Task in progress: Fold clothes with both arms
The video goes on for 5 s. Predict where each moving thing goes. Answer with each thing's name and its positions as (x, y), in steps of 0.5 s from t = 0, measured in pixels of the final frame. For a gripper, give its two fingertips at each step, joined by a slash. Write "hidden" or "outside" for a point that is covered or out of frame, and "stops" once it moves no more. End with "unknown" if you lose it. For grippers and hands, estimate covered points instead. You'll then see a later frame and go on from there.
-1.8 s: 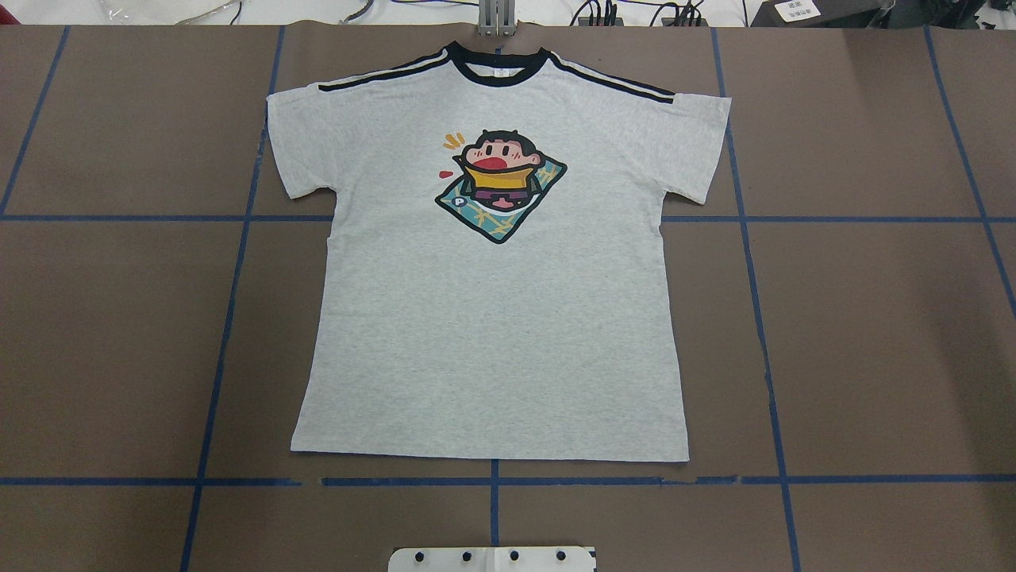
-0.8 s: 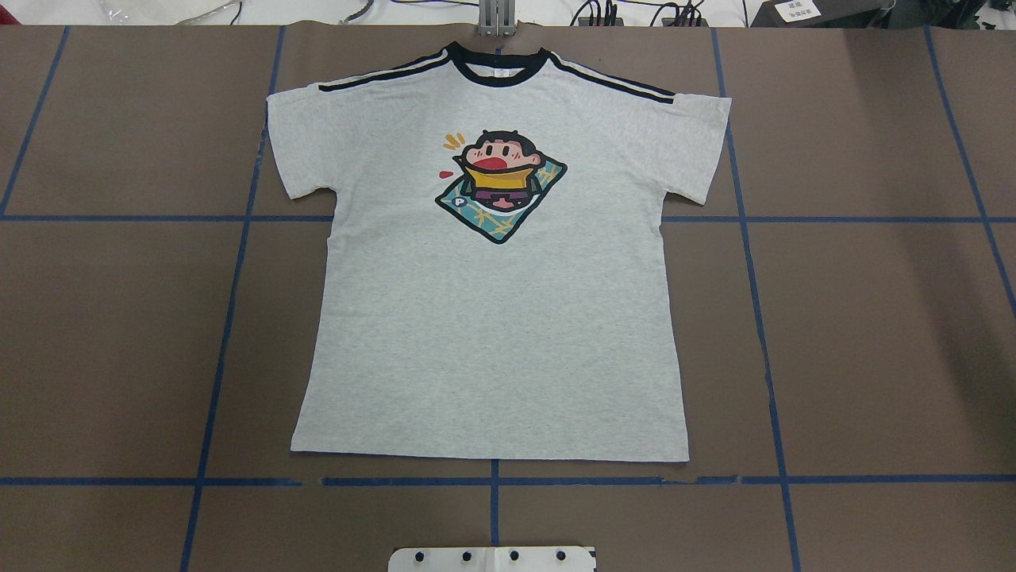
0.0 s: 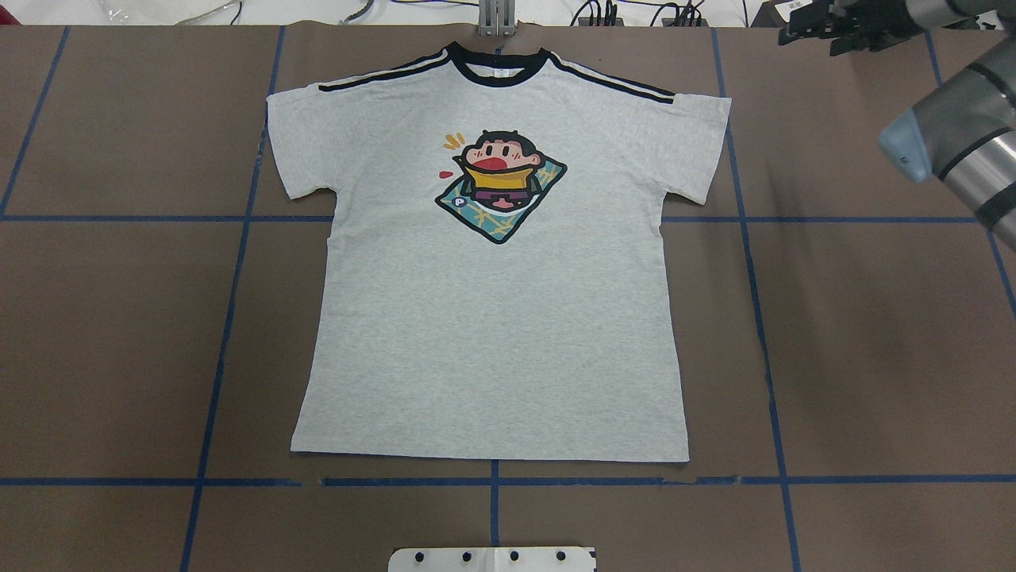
robot's right gripper: (782, 42)/(830, 51) (706, 82)/(751, 91) (701, 107)/(742, 113) (701, 102)/(734, 109) (717, 101)/(720, 102) (715, 92)/(716, 93) (661, 78)/(662, 78) (634, 76)/(635, 76) (619, 67)/(620, 67) (619, 71)/(620, 72) (588, 66)/(626, 80)

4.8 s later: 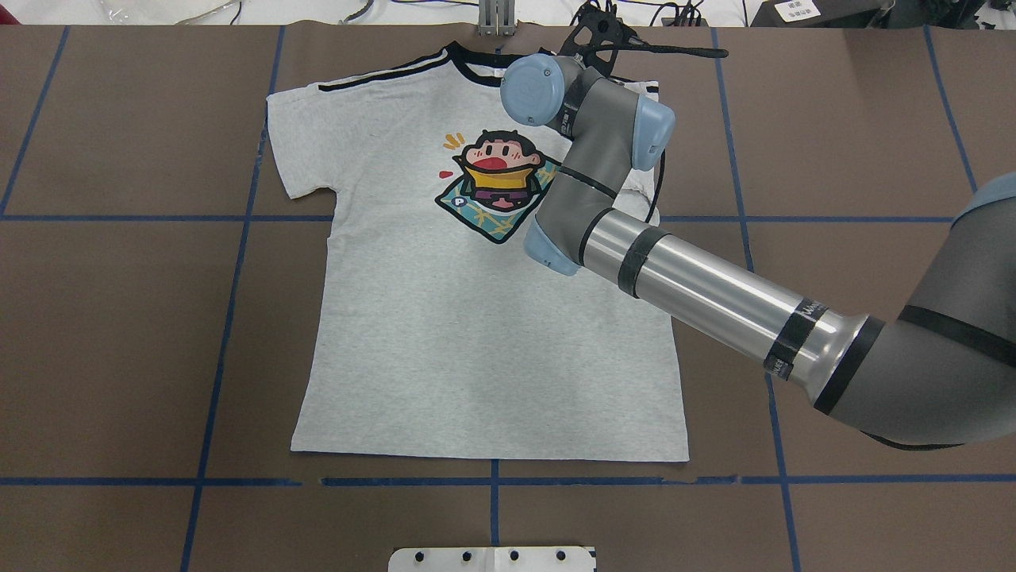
robot's left gripper: outside outside outside/(48, 63) (173, 67)/(216, 55) (240, 74)/(271, 65) (253, 80)/(279, 72) (268, 104)/(292, 98) (273, 110)/(292, 106) (278, 109)/(279, 108) (278, 90)/(278, 90) (331, 75)/(332, 74)
robot's right gripper: (600, 77)/(618, 87) (609, 41)/(665, 52) (734, 13)/(798, 16) (803, 26)/(869, 27) (811, 34)/(876, 36) (812, 36)/(878, 37) stops

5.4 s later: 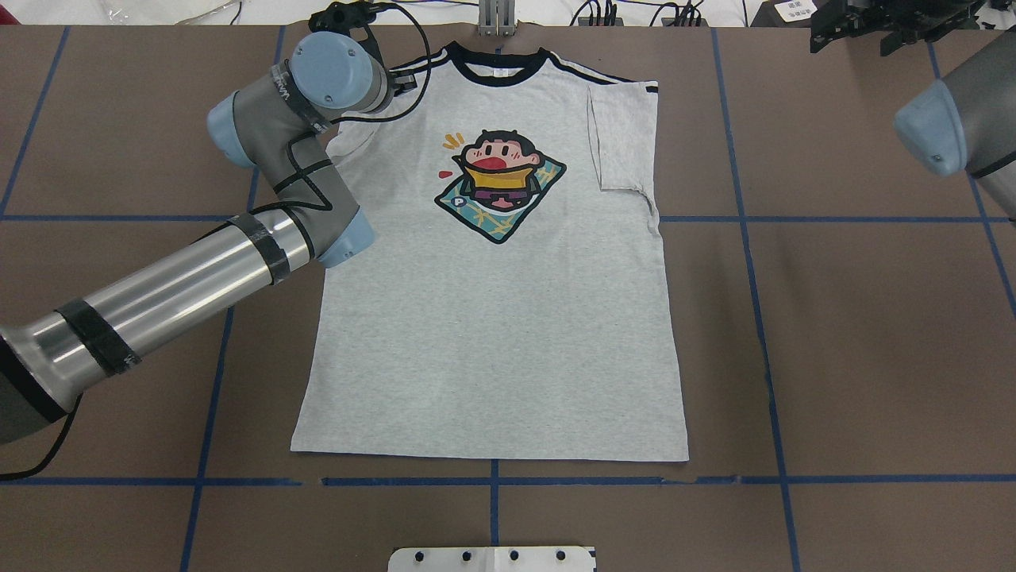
robot's left gripper: (384, 93)/(385, 93) (398, 93)/(399, 93) (408, 95)/(417, 92) (396, 118)/(449, 111) (339, 183)/(398, 179) (338, 333)/(390, 320) (321, 409)/(357, 395) (294, 416)/(329, 404) (289, 421)/(324, 409) (290, 436)/(325, 425) (293, 439)/(325, 429)
robot's right gripper: (813, 47)/(878, 49) (809, 51)/(874, 53) (803, 56)/(867, 57) (767, 76)/(828, 85) (745, 194)/(805, 217) (702, 331)/(760, 364) (683, 390)/(735, 424) (689, 404)/(741, 437) stops

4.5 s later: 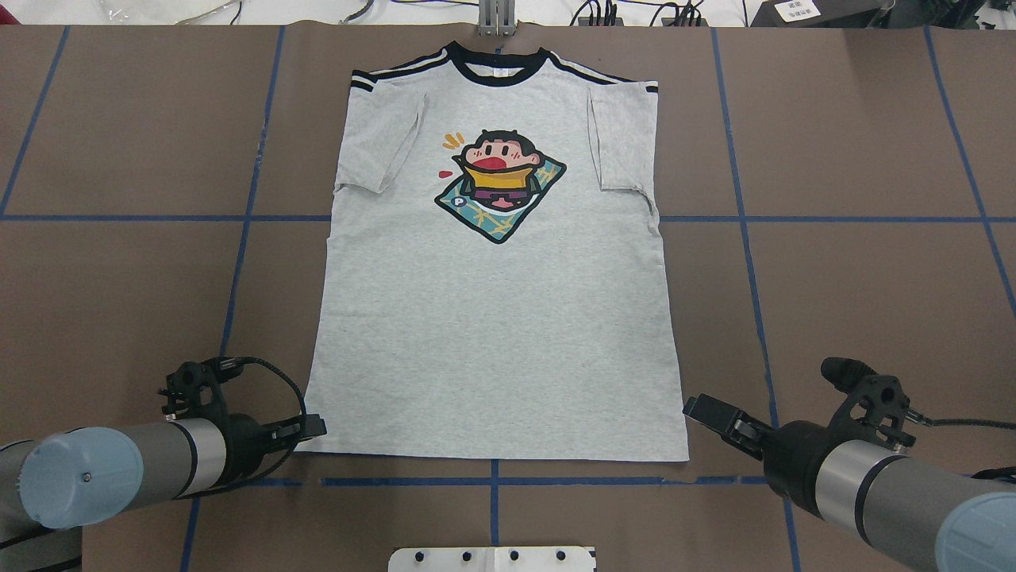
robot's left gripper: (290, 437)/(325, 425) (293, 439)/(325, 429) (293, 439)/(323, 430) (295, 441)/(322, 433) (306, 439)/(312, 437) (314, 435)/(315, 435) (329, 432)/(330, 432) (335, 427)/(336, 426) stops
robot's right gripper: (688, 406)/(740, 439) (688, 407)/(741, 439) (688, 408)/(741, 441) (688, 408)/(741, 441) (688, 410)/(741, 442) (692, 408)/(742, 442) (699, 412)/(734, 449) (694, 428)/(727, 463) (671, 435)/(704, 468) (666, 441)/(696, 470) (665, 443)/(694, 472)

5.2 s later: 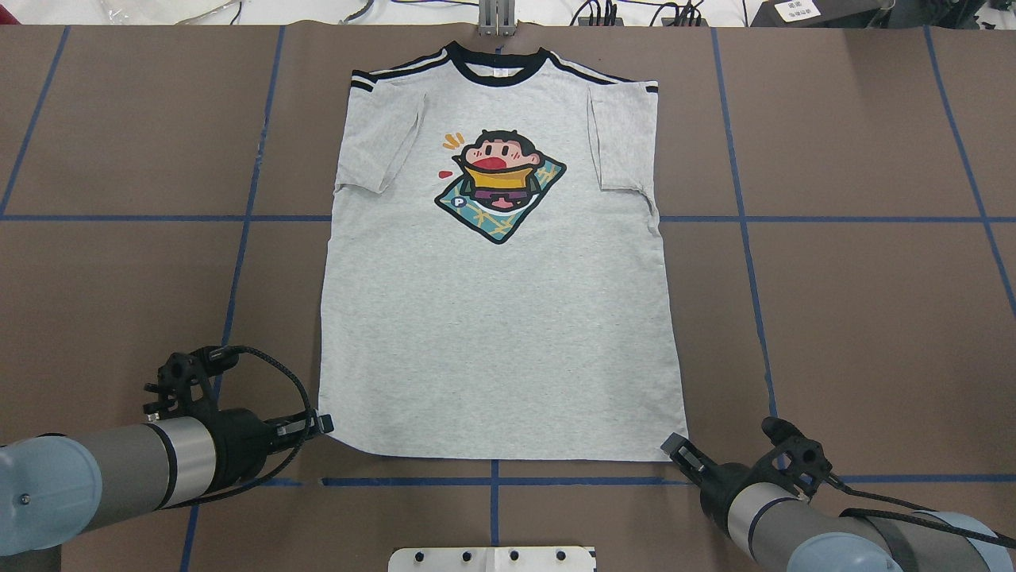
grey cartoon T-shirt: (500, 261) (500, 261) (501, 260) (503, 271) (500, 334) (503, 298) (501, 257) (500, 248) (499, 238) stops
robot's left gripper: (330, 421)/(331, 421) (332, 421)/(333, 421) (334, 421)/(335, 421) (324, 424)/(325, 423) (269, 453)/(270, 452) (340, 347)/(342, 347) (338, 227)/(340, 227) (354, 163)/(355, 163) (345, 145)/(346, 145) (342, 143)/(344, 143) (323, 134)/(347, 135)
robot's right gripper: (666, 443)/(693, 469) (665, 443)/(689, 465) (672, 446)/(673, 447) (700, 437)/(701, 438) (752, 437)/(754, 439) (690, 338)/(691, 339) (669, 223)/(670, 224) (656, 169)/(657, 169) (662, 164)/(663, 165) (665, 164)/(668, 166) (652, 149)/(688, 165)

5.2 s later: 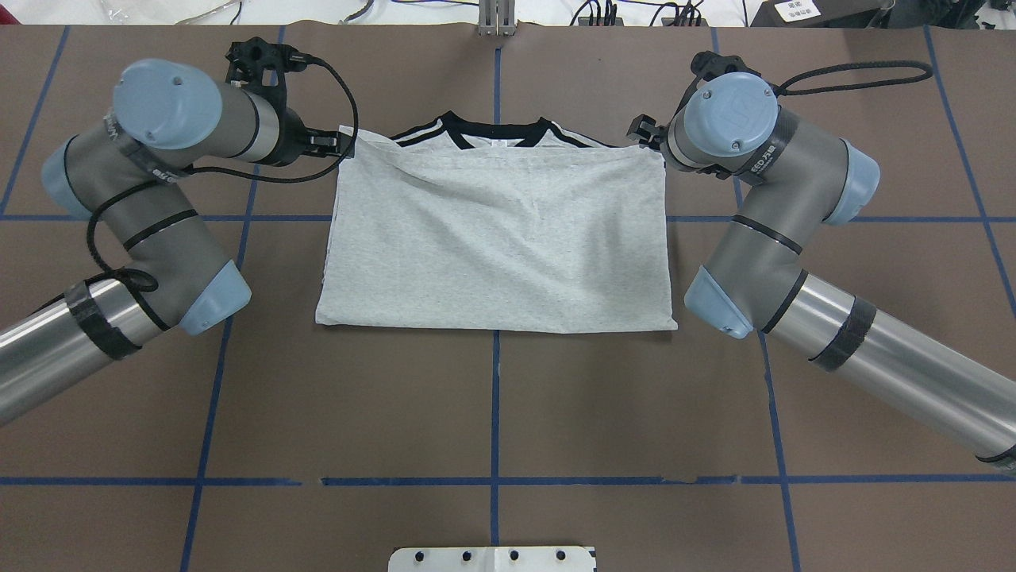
grey cartoon T-shirt: (497, 230) (497, 230) (497, 230) (497, 230) (497, 230) (497, 230) (496, 230) (495, 229) (472, 224) (418, 210) (392, 195)
robot's left gripper: (306, 148)/(347, 151) (310, 247)/(360, 249) (322, 306)/(367, 305) (315, 315)/(347, 314) (327, 318)/(335, 318) (323, 319)/(332, 319) (324, 319)/(334, 319) (327, 318)/(327, 318) (289, 272)/(290, 272) (221, 146)/(221, 146) (234, 79)/(235, 79)
robot's right gripper: (646, 144)/(696, 167) (644, 142)/(696, 164) (643, 140)/(695, 163) (642, 141)/(694, 164) (641, 142)/(694, 165) (641, 142)/(693, 165) (642, 143)/(695, 166) (643, 144)/(696, 167) (639, 146)/(691, 169) (630, 151)/(682, 174) (609, 159)/(661, 183)

